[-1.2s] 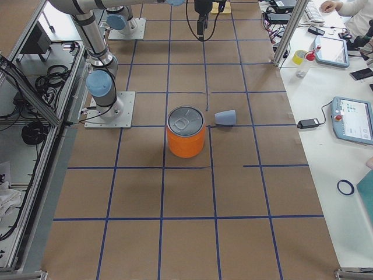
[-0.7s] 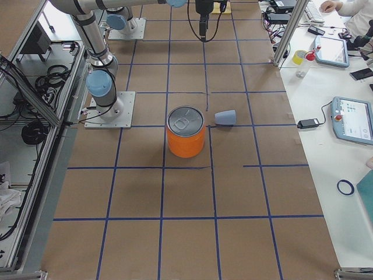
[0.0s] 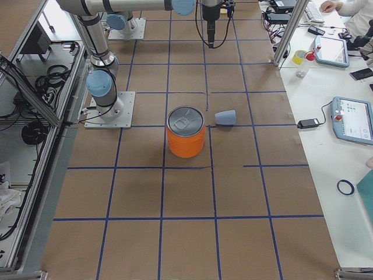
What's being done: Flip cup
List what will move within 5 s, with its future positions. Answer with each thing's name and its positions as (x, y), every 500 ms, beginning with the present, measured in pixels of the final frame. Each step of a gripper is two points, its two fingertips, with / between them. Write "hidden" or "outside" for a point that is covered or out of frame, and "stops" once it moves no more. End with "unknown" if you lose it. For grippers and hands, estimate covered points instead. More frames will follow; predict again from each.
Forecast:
light blue cup: (226, 118) (226, 118) (226, 118) (226, 118) (226, 118) (226, 118) (226, 118) (226, 118) (226, 118) (225, 116) (225, 104)
robot's right gripper: (211, 36)/(211, 47) (225, 59)/(224, 70) (238, 83)/(240, 95) (239, 97)/(241, 110) (236, 108)/(238, 121) (232, 109)/(234, 122) (230, 111)/(232, 123) (232, 114)/(234, 126) (231, 114)/(233, 126) (231, 119)/(232, 124) (231, 108)/(231, 111)

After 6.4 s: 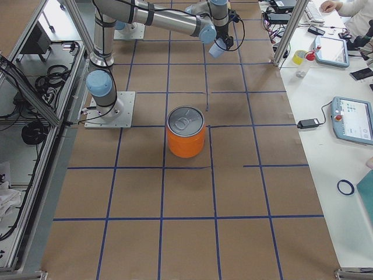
light blue cup: (218, 48) (216, 51) (214, 53) (212, 55) (210, 57) (208, 59) (206, 58) stops
robot's right gripper: (221, 46)/(224, 48) (213, 48)/(217, 48) (211, 52)/(215, 52) (209, 56)/(213, 56) (207, 57)/(210, 56) (206, 59)/(209, 58) (204, 58)/(208, 58) (203, 57)/(207, 56) (199, 56)/(210, 54) (200, 54)/(213, 52) (204, 52)/(217, 51)

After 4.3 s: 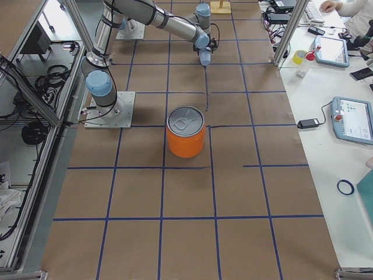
light blue cup: (205, 56) (205, 56) (206, 56) (207, 56) (207, 56) (206, 56) (206, 56) (210, 51) (216, 43) (222, 34) (227, 21)
robot's left gripper: outside outside outside/(202, 1) (204, 12)/(205, 15) (207, 28)/(210, 28) (209, 42)/(213, 40) (208, 50)/(212, 48) (208, 53)/(210, 52) (211, 50)/(211, 50) (225, 30)/(225, 31) (229, 19)/(229, 19)
robot's right gripper: (199, 55)/(212, 53) (203, 53)/(216, 51) (205, 51)/(219, 50) (206, 49)/(221, 52) (199, 38)/(211, 46) (197, 33)/(206, 43) (200, 32)/(203, 44) stops

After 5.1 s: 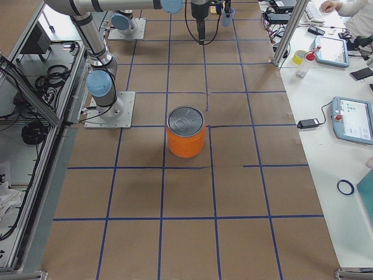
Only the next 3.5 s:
light blue cup: (228, 17) (228, 19) (225, 21) (223, 23) stops
robot's left gripper: (228, 18)/(228, 18) (228, 19)/(228, 20) (226, 22)/(226, 22) (225, 22)/(224, 23) (225, 11)/(224, 18) outside/(213, 1) outside outside

